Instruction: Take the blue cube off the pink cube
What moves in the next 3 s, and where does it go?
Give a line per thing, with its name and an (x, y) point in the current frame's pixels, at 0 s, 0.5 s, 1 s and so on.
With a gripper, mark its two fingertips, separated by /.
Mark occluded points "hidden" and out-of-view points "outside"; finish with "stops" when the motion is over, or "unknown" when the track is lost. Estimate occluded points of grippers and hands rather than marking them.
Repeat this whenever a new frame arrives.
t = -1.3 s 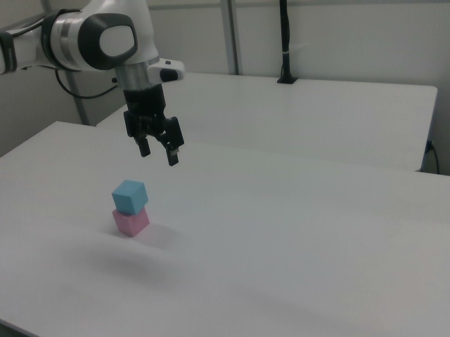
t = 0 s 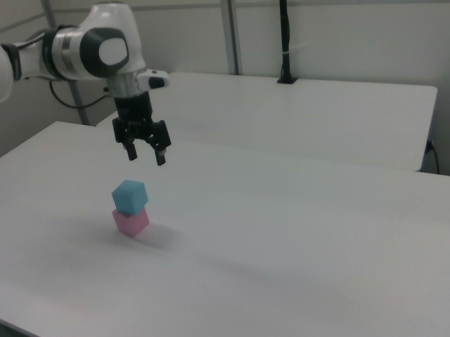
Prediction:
blue cube: (130, 197) (130, 197) (133, 197) (137, 196) (144, 203) (166, 234) (187, 265)
gripper: (162, 164)/(136, 160) (152, 174)/(126, 171) (144, 190)/(118, 187) (137, 194)/(120, 193) (160, 204)/(140, 201) (201, 252)/(182, 248) (205, 263)/(182, 258)

